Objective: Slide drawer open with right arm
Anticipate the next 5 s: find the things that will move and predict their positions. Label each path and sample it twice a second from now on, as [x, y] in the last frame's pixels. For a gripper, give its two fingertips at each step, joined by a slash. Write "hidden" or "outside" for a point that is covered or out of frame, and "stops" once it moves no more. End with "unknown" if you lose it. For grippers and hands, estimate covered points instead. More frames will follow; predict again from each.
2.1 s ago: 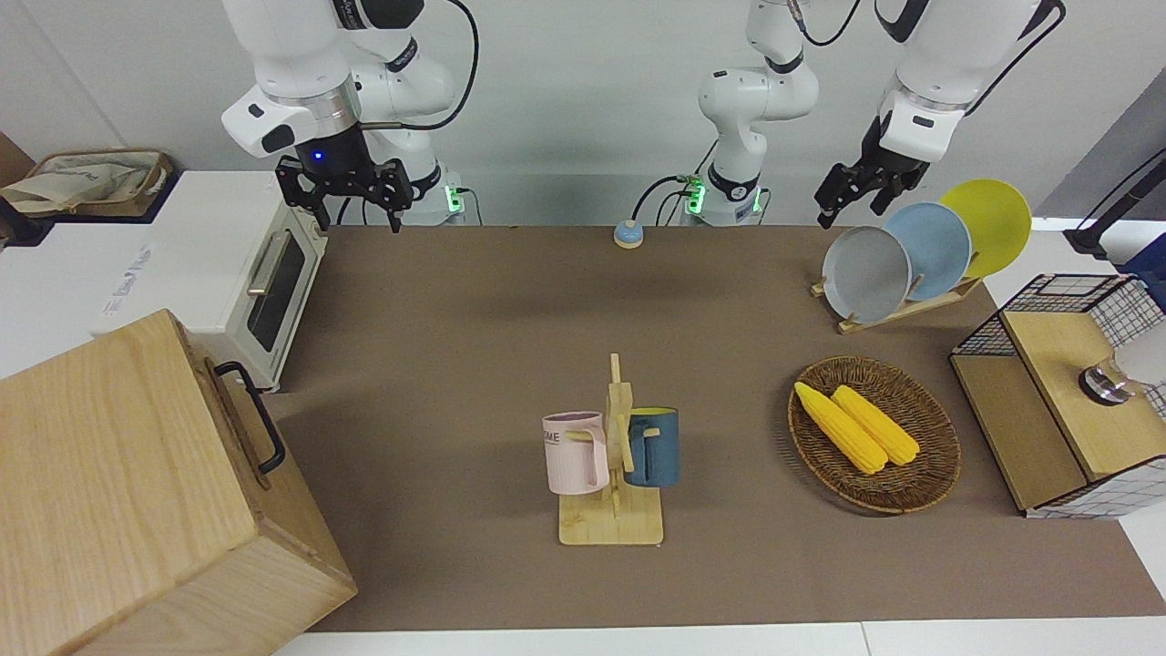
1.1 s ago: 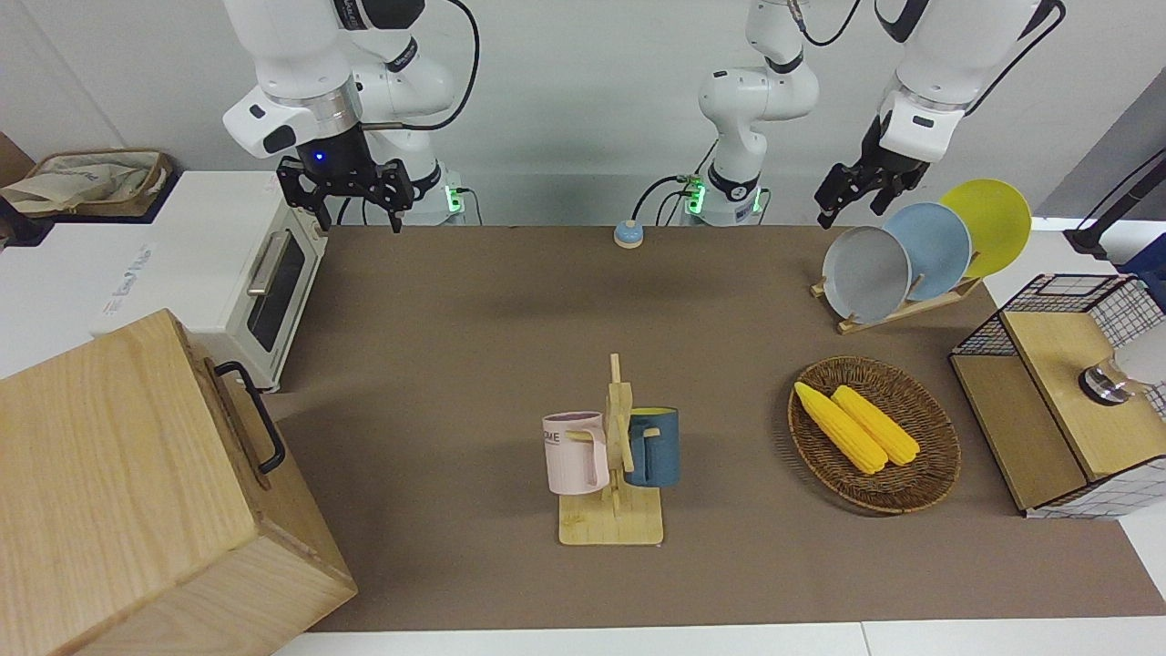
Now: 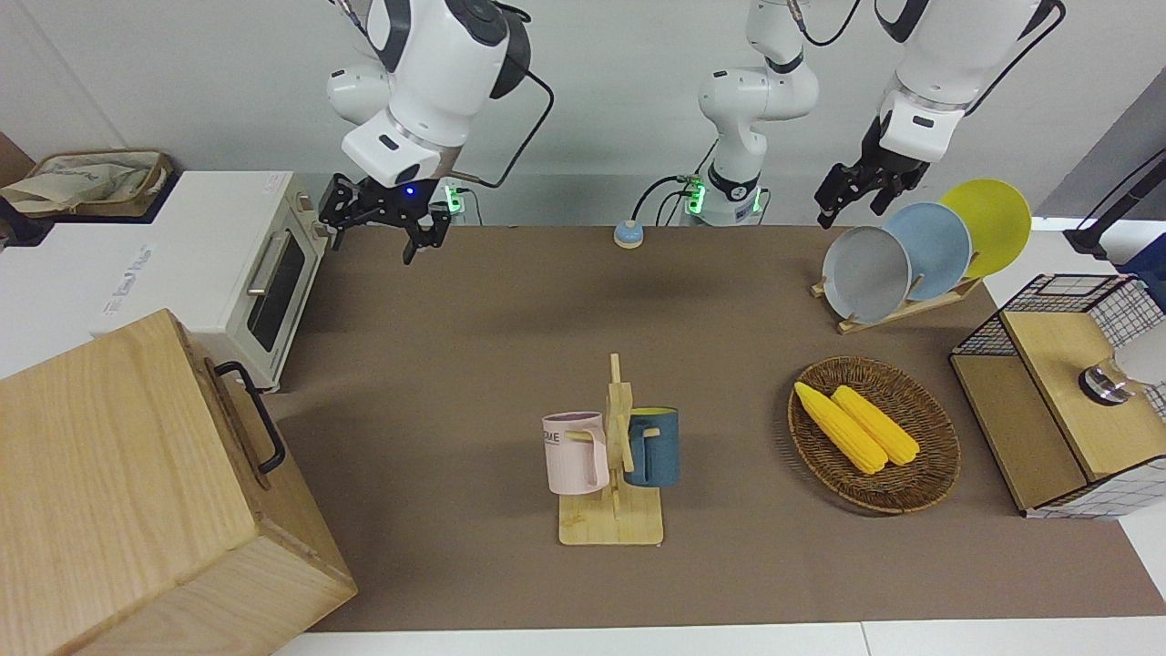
wooden drawer with black handle: [138, 496] [138, 496] [138, 496] [138, 496] [138, 496] [138, 496] [138, 496] [142, 494] [158, 485] [202, 461] [246, 437]
left gripper: [335, 248]/[406, 262] [339, 280]/[394, 299] [343, 312]/[381, 335] [317, 343]/[352, 369] [291, 375]/[323, 403] [262, 396]/[290, 423] [249, 409]/[269, 428] [249, 415]/[261, 428] [268, 411]/[275, 420] [314, 385]/[321, 395] [360, 360]/[367, 370]

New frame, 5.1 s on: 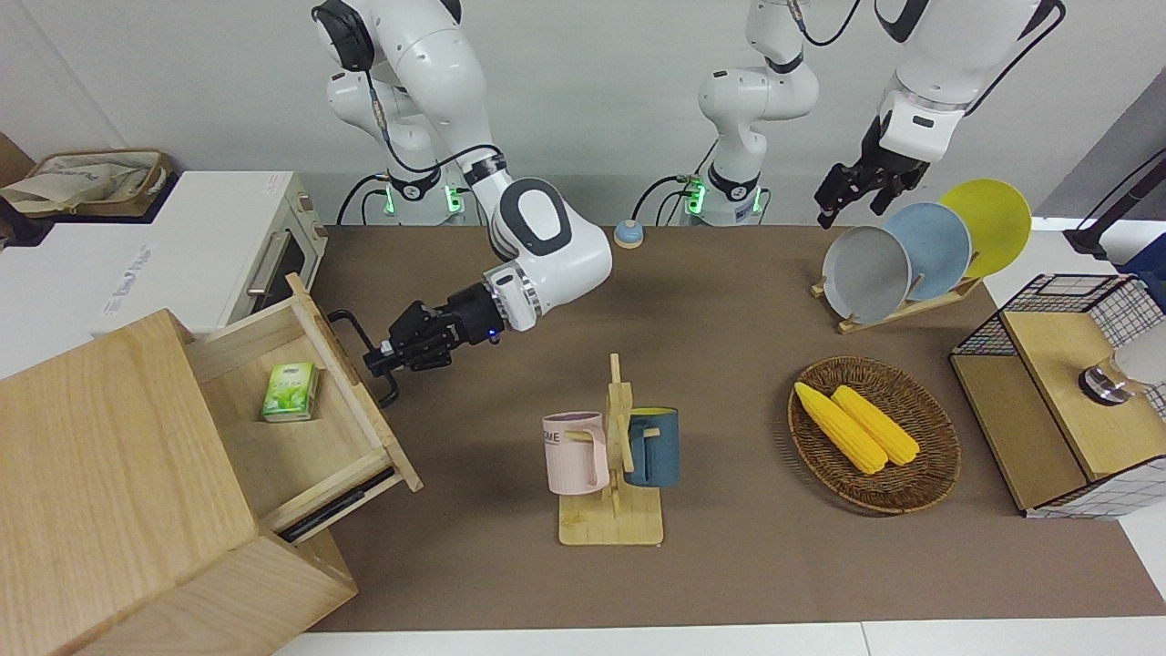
wooden drawer with black handle: [251, 434] [304, 404] [329, 389] stops
small green box: [290, 392] [341, 363] [367, 347] stops
left gripper: [366, 357]/[373, 366] [417, 329]/[424, 338] [442, 313]/[449, 322] [448, 306]/[455, 315] [448, 306]/[455, 315] [456, 285]/[472, 317] [469, 272]/[493, 306] [464, 253]/[506, 278] [416, 235]/[481, 248] [360, 231]/[431, 236] [308, 233]/[375, 235]

